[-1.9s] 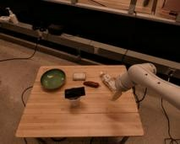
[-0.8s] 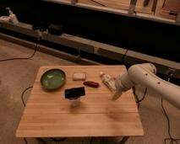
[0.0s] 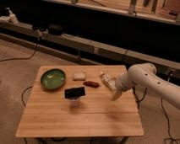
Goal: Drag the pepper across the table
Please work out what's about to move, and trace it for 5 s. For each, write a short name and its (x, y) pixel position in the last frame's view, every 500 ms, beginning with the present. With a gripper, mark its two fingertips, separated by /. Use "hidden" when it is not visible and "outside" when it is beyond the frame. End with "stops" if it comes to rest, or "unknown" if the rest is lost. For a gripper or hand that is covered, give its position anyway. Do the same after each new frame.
dark red pepper: (91, 84) (91, 84) (91, 84) (91, 84) (91, 84) (91, 84) (91, 84) (91, 84) (90, 83) (89, 84) (88, 89)
robot's right gripper: (112, 99)/(112, 81) (112, 98)/(112, 80) (112, 90)/(109, 73) (106, 87)/(102, 71) (99, 86)/(97, 71) (99, 87)/(97, 72) (98, 90)/(95, 76) (96, 87)/(94, 74) (92, 85)/(91, 79) (91, 86)/(90, 82) (91, 91)/(89, 87)

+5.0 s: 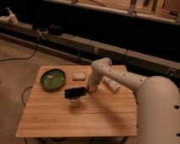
dark red pepper: (88, 89) (89, 95) (93, 98) (93, 103) (91, 105) (91, 105) (91, 108) (88, 115) (89, 123) (91, 125) (94, 126)
robot's right gripper: (91, 91)/(89, 87) (92, 97)/(90, 92) (96, 102)/(94, 97) (97, 105)/(95, 101) (96, 106)/(93, 102) (95, 105)/(93, 103) (94, 107)/(93, 106) (91, 114)/(90, 113) (92, 123)/(91, 122) (96, 129)/(95, 128) (100, 131)/(99, 130)

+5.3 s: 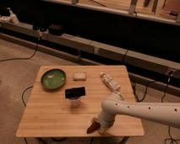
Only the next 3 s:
dark red pepper: (95, 127) (96, 127) (97, 127) (97, 127) (99, 128) (106, 130) (113, 132)
robot's right gripper: (103, 132)/(102, 131) (109, 132)/(109, 131) (111, 131)/(111, 130) (110, 130)/(110, 129) (111, 130)/(110, 129) (118, 130)/(117, 128) (125, 130)/(124, 129)

